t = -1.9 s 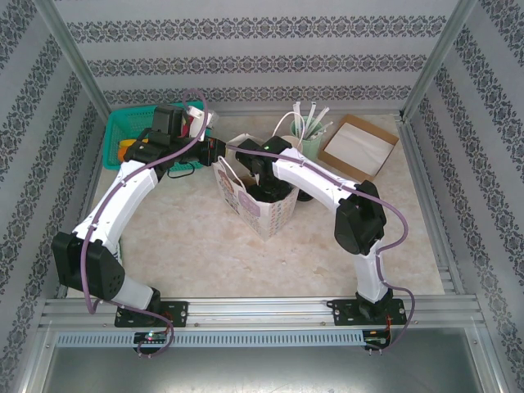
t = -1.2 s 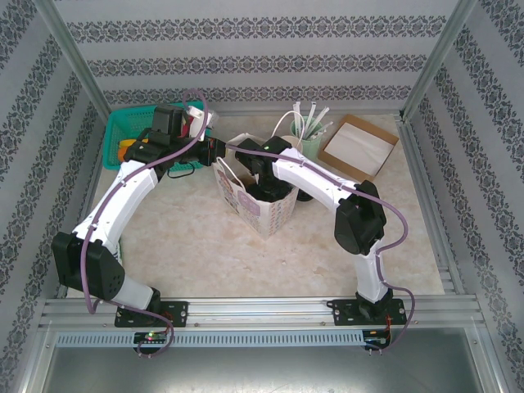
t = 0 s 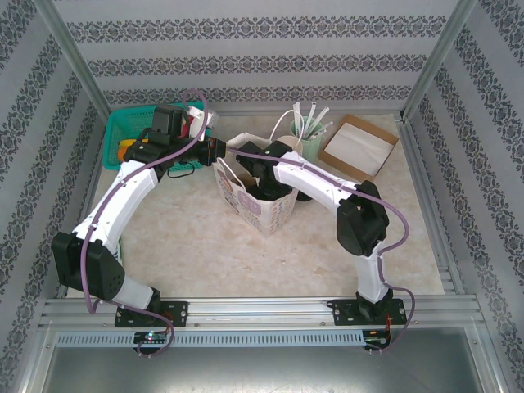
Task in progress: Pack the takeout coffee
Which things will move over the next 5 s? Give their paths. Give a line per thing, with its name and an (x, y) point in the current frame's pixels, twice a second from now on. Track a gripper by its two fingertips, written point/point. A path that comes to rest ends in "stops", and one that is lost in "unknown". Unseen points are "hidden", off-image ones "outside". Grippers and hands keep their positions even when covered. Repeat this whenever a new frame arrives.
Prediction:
robot's right gripper: (259, 210)/(282, 203) (259, 210)/(282, 204) (259, 211)/(282, 205) (259, 210)/(282, 203) (258, 210)/(282, 203) (260, 212)/(284, 205) (256, 206)/(285, 198) (253, 194)/(282, 184) (257, 176)/(288, 165) (281, 166)/(315, 165) (288, 185)/(310, 192)

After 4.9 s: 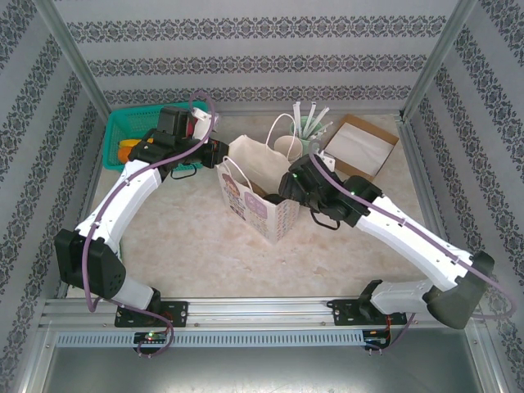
printed white paper bag: (260, 188) (249, 182) (239, 176) (232, 171) (232, 170) (234, 170) (245, 170) stops
coffee cup with black lid: (273, 206) (264, 196) (256, 186) (251, 179) hidden hidden hidden hidden hidden hidden hidden
robot's left gripper: (228, 150)/(230, 151) (221, 146)/(233, 149) (170, 137)/(201, 131) (139, 168)/(165, 150) (153, 188)/(177, 169) (169, 192)/(192, 174) (180, 192)/(203, 175) (180, 196)/(202, 178) (177, 184)/(199, 164) (170, 183)/(192, 163) (165, 172)/(187, 152)
robot's right gripper: (288, 185)/(314, 193) (280, 170)/(285, 171) (269, 148)/(271, 148) (256, 138)/(276, 137) (263, 146)/(289, 151) (253, 148)/(276, 153) (262, 142)/(285, 148) (319, 124)/(342, 134) (328, 118)/(341, 126) (329, 122)/(330, 122) (341, 108)/(341, 108)

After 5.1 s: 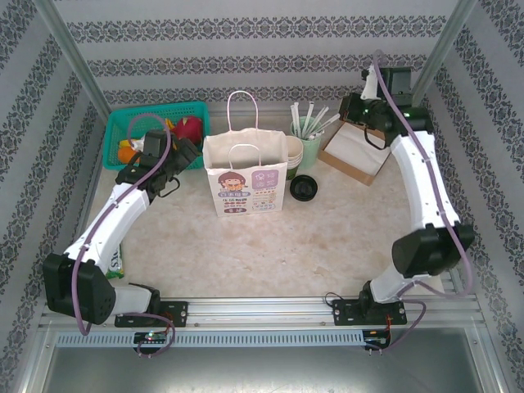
white wrapped straw: (319, 129) (311, 116) (272, 130) (237, 150) (260, 165) hidden hidden hidden hidden hidden hidden
robot's left gripper: (165, 170)/(188, 150) (167, 166)/(191, 147) (172, 165)/(196, 147) (173, 165)/(197, 148) (174, 166)/(198, 148) (166, 169)/(190, 151) (167, 152)/(190, 135) (185, 137)/(208, 129) (181, 143)/(205, 135) stops
robot's right gripper: (342, 108)/(343, 108) (341, 100)/(342, 100) (286, 113)/(287, 113) (242, 130)/(243, 130) (242, 141)/(249, 136) (277, 130)/(303, 119) (326, 127)/(354, 134) (344, 140)/(368, 151) (346, 145)/(366, 152) (349, 152)/(358, 156) (353, 152)/(359, 154)

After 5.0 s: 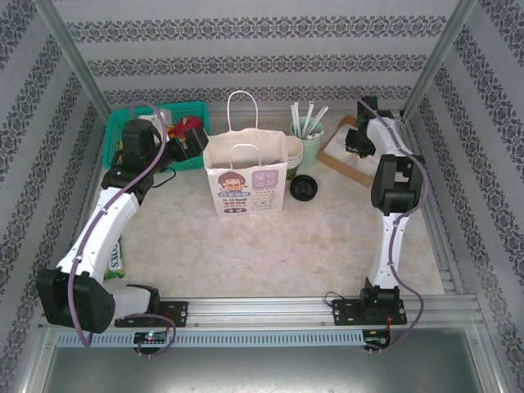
white paper napkin: (357, 150) (358, 140) (359, 131) (365, 131) (372, 128) (371, 134) (368, 145) (365, 154) (363, 153) (371, 125) (323, 111)
robot's left gripper: (180, 142)/(204, 135) (180, 143)/(204, 135) (180, 141)/(204, 134) (182, 126)/(206, 123) (186, 127)/(209, 125) (189, 128)/(211, 126) (189, 130)/(212, 128) (189, 131)/(212, 128) (188, 130)/(211, 127) (192, 122)/(216, 127) (234, 95)/(248, 129)
robot's right gripper: (353, 152)/(359, 154) (357, 151)/(358, 151) (364, 130)/(365, 130) (367, 121)/(367, 121) (376, 140)/(376, 140) (377, 145)/(378, 145) (364, 144)/(381, 152) (380, 155)/(394, 172) (385, 159)/(386, 161) (385, 129)/(385, 129) (328, 96)/(329, 95)

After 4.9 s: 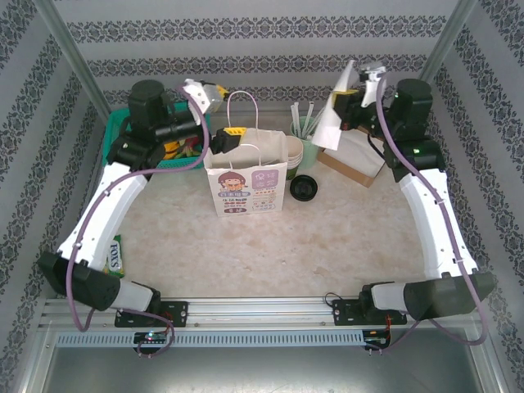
white paper napkin: (334, 112) (284, 109) (263, 112) (269, 101) (270, 99) (269, 102) (260, 108) (242, 132) (224, 143) (221, 152) (218, 158)
robot's left gripper: (229, 97)/(246, 129) (263, 74)/(268, 115) (269, 88)/(270, 111) (266, 103)/(266, 104) (264, 107)/(264, 107) (263, 110)/(263, 110) (246, 104)/(255, 133) (180, 99)/(214, 108) (146, 153)/(176, 137) (159, 174)/(184, 155) (161, 180)/(186, 161)
robot's right gripper: (334, 95)/(335, 95) (267, 93)/(267, 92) (262, 91)/(263, 90) (277, 89)/(284, 77) (291, 105)/(307, 83) (281, 101)/(283, 94) (270, 108)/(270, 108) (247, 127)/(248, 127) (227, 142)/(227, 142) (226, 153)/(226, 152) (222, 170)/(229, 164)

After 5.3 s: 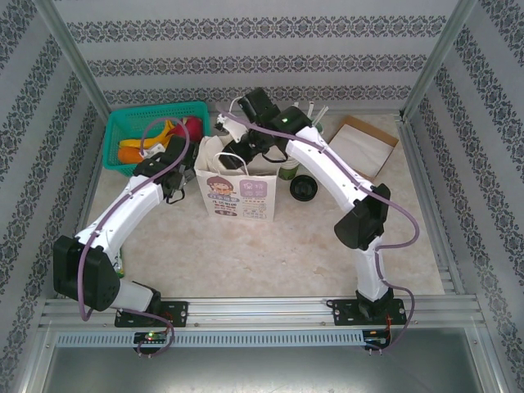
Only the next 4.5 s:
printed white paper bag: (237, 174) (245, 177) (247, 177) (249, 177) stops
white paper napkin: (217, 161) (226, 165) (230, 165) (234, 165) stops
robot's left gripper: (162, 186)/(187, 168) (170, 191)/(195, 173) (174, 193)/(199, 175) (178, 194)/(204, 178) (169, 189)/(196, 174) (122, 183)/(150, 164) (121, 204)/(149, 192) (159, 192)/(186, 192) (149, 188)/(177, 186) (149, 188)/(177, 186)
robot's right gripper: (224, 162)/(230, 156) (224, 162)/(225, 161) (246, 138)/(258, 127) (309, 115)/(343, 115) (360, 142)/(390, 157) (375, 161)/(400, 181) (360, 163)/(387, 176) (345, 167)/(373, 174) (347, 179)/(375, 183) (345, 180)/(373, 183)

